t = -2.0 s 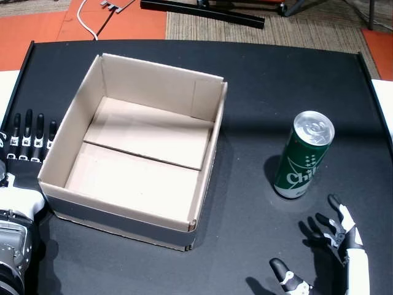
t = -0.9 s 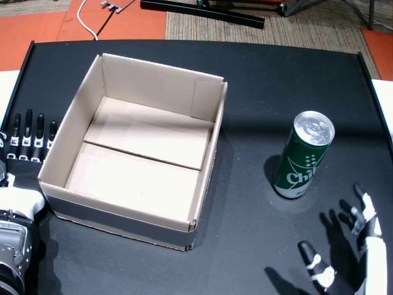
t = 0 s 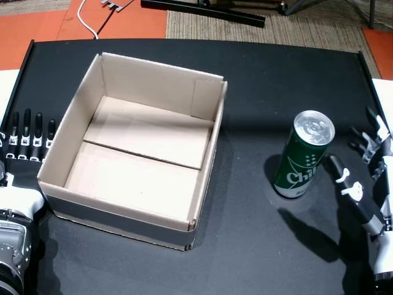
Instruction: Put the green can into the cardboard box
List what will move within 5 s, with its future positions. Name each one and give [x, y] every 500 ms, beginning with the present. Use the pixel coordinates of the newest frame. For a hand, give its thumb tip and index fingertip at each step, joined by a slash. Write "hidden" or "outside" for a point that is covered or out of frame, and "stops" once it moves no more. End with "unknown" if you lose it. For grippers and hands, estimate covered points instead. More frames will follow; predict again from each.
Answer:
green soda can: [304, 154] [304, 154] [304, 154] [303, 152] [303, 152] [302, 152] [299, 155] [304, 91] [309, 26] hidden hidden
right robot hand: [332, 157]/[368, 109] [314, 134]/[333, 94] [278, 135]/[295, 100] [274, 135]/[294, 102] [272, 133]/[294, 101] [269, 134]/[290, 112] [270, 133]/[290, 130] [273, 79]/[293, 71] [276, 24]/[297, 12] outside outside

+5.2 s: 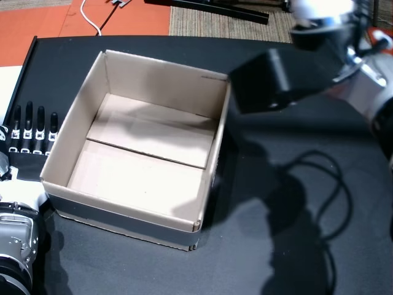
green soda can: hidden hidden [46, 56] [96, 90] [143, 110] [141, 126] [136, 149] [140, 168] [143, 183] [143, 188] [142, 191]
open cardboard box: [139, 149] [141, 149] [142, 149] [142, 149] [142, 149] [145, 148] stops
left robot hand: [4, 128]/[18, 106] [6, 128]/[19, 106] [7, 127]/[20, 105] [7, 127]/[20, 106] [7, 127]/[20, 106] [10, 128]/[23, 106] stops
right robot hand: outside outside [30, 93]/[24, 20] [76, 121]/[73, 59] [120, 135]/[127, 87] [118, 147]/[129, 101] [110, 159]/[118, 110] [108, 156]/[114, 92] [106, 152]/[111, 78] outside outside

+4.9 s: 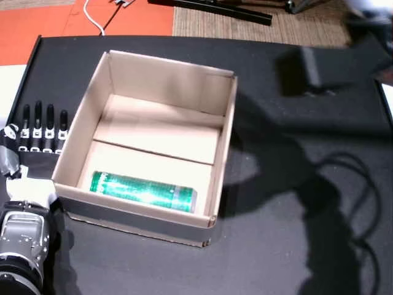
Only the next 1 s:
right robot hand: outside [319, 144]/[384, 34] [329, 194]/[386, 95]

